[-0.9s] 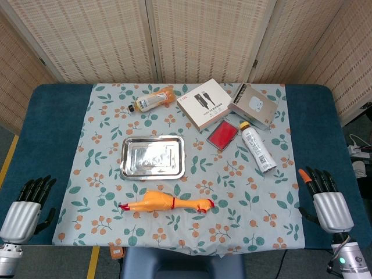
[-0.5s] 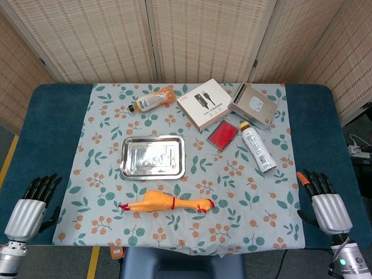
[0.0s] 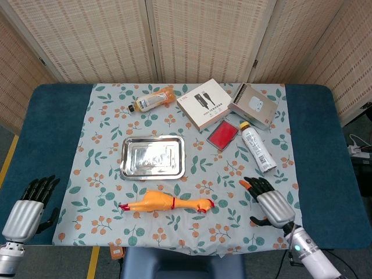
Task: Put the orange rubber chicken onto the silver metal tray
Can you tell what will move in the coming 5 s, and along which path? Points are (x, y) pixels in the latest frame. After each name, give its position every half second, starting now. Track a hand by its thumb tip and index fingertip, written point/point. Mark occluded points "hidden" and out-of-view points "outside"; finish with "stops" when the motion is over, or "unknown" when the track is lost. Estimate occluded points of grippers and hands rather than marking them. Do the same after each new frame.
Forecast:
orange rubber chicken: (165, 202) (165, 202) (165, 202) (165, 202) (166, 201) (163, 195) (151, 192) (139, 191) (133, 191) (134, 194) (134, 197)
left robot hand: (57, 209)/(59, 180) (56, 208)/(57, 179) (54, 208)/(56, 179) (53, 208)/(54, 178) (58, 209)/(58, 178) (82, 220)/(88, 188) (108, 214)/(116, 183) (124, 208)/(132, 177) (130, 202)/(138, 172) (125, 204)/(136, 170) (128, 206)/(135, 187)
right robot hand: (251, 218)/(241, 181) (218, 216)/(209, 187) (192, 215)/(185, 192) (186, 211)/(181, 196) (187, 205)/(184, 194) (183, 199)/(183, 189) (171, 197)/(172, 187) (160, 198)/(160, 187) (152, 199)/(153, 188) (154, 202)/(155, 191) (155, 201)/(155, 191)

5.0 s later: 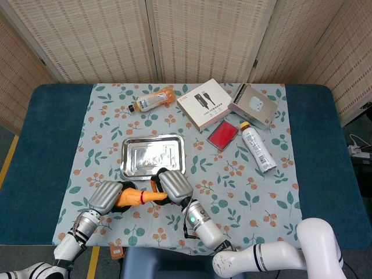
orange rubber chicken: (134, 197) (137, 200) (140, 202) (142, 202) (143, 200) (146, 200) (154, 189) (160, 173) (157, 165) (154, 163) (152, 163)
silver metal tray: (153, 158) (153, 158) (153, 158) (153, 158) (153, 158) (153, 158) (153, 158) (153, 158) (152, 158) (146, 159) (143, 160)
left robot hand: (128, 206)/(135, 187) (132, 209)/(138, 189) (135, 212)/(142, 187) (136, 212)/(146, 185) (136, 210)/(145, 191) (138, 210)/(146, 189) (129, 203)/(134, 168) (95, 194)/(98, 158) (87, 192)/(89, 157) (85, 191)/(87, 156) (83, 192)/(84, 157)
right robot hand: (155, 201)/(155, 191) (157, 203)/(156, 192) (159, 205)/(158, 193) (161, 204)/(160, 193) (162, 204)/(161, 192) (164, 202)/(163, 191) (172, 194)/(172, 184) (178, 180)/(179, 169) (173, 172)/(173, 159) (167, 171)/(164, 150) (164, 171)/(159, 139)

